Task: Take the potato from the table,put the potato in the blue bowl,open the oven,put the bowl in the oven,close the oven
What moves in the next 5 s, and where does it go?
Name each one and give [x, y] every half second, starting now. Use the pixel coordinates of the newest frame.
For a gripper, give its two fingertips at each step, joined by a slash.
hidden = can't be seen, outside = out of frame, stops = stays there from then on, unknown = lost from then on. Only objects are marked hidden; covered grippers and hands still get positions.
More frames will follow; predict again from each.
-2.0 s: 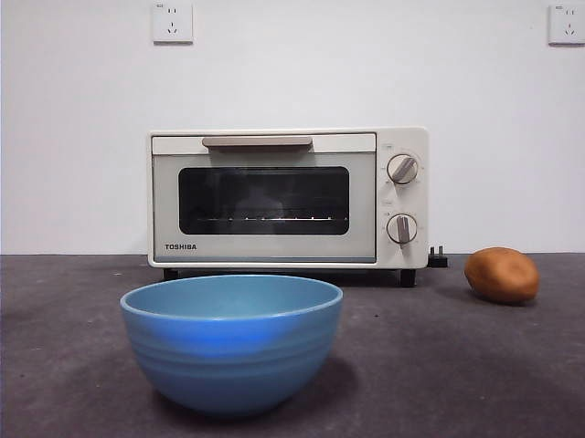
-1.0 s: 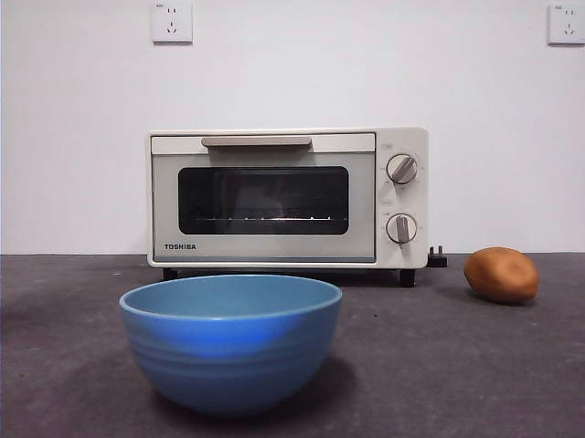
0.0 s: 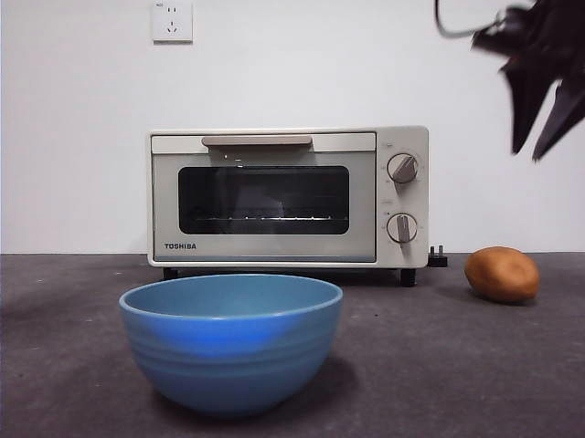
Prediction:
brown potato: [502, 275] [502, 275] [510, 254] [534, 199] [475, 97] [305, 18] [219, 108] [211, 241] [249, 243] [218, 315] [229, 321]
right gripper: [515, 153]/[535, 161] [476, 223]/[544, 235] [474, 244]/[553, 252] [495, 202]/[567, 198] [430, 100]/[501, 96] outside [148, 123]/[236, 108] [149, 260]/[233, 244] [190, 263]/[267, 248] [196, 263]/[276, 261] outside

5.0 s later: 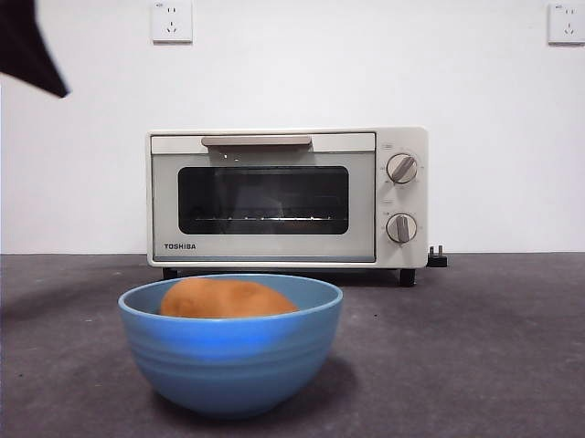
brown potato: [229, 321] [242, 318] stops
oven door with glass window: [263, 197] [263, 197] [263, 197] [263, 197] [263, 197] [262, 198] [260, 200] [257, 204] [252, 227] [247, 249] [245, 264]
left gripper: [63, 97]/[69, 92] [209, 102]/[214, 97] [242, 114]/[245, 109] [236, 128]/[240, 124] [229, 136]/[234, 133] [229, 140]/[234, 136] [224, 145]/[229, 142] [206, 162]/[212, 158] [200, 218]/[207, 213] [195, 262]/[202, 258] [179, 241]/[186, 238]

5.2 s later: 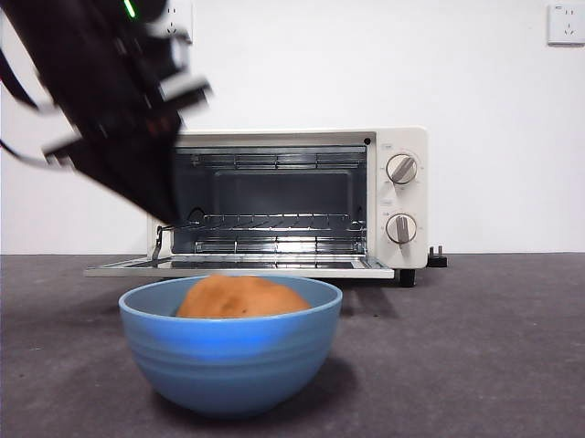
brown potato: [242, 318] [242, 318] [242, 318] [245, 318] [247, 243] [259, 148] [289, 169] [300, 182] [305, 192] [303, 192] hidden
blue bowl: [231, 343] [231, 343] [231, 343] [234, 342] [239, 263] [254, 161] [283, 178] [294, 190] [301, 199] stops
left gripper: [171, 225]/[178, 222] [5, 97]/[15, 93] outside outside outside outside outside outside outside outside outside
right gripper: outside [449, 123]/[511, 172] [327, 238]/[400, 275] [315, 299]/[370, 325] [318, 256]/[333, 269] [311, 167]/[315, 173] [326, 186]/[330, 190] [329, 193]/[338, 201] [328, 195]/[343, 206] [325, 165]/[346, 175] [335, 86]/[361, 97]

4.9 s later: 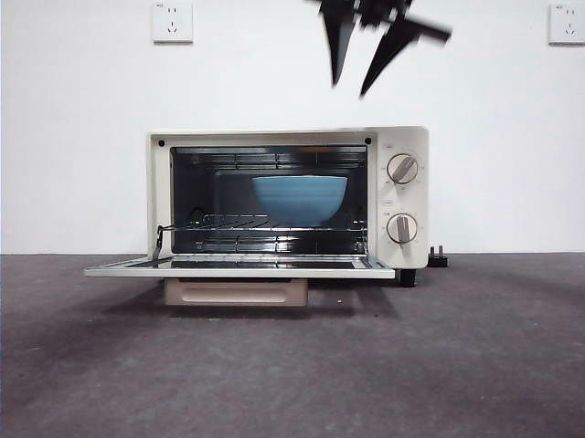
blue bowl: [300, 199] [300, 199] [300, 199] [300, 199] [300, 197] [301, 193] [302, 187] [303, 193] stops
oven door with glass window: [245, 268] [245, 268] [245, 268] [245, 268] [245, 265] [247, 253] [254, 216] [263, 197] stops
left gripper: outside [74, 56]/[84, 49] [80, 208]/[88, 203] [78, 289]/[85, 283] [84, 288]/[90, 282] [102, 270]/[107, 265] [131, 213]/[135, 209] [157, 147]/[161, 143] [149, 150]/[153, 147] outside outside

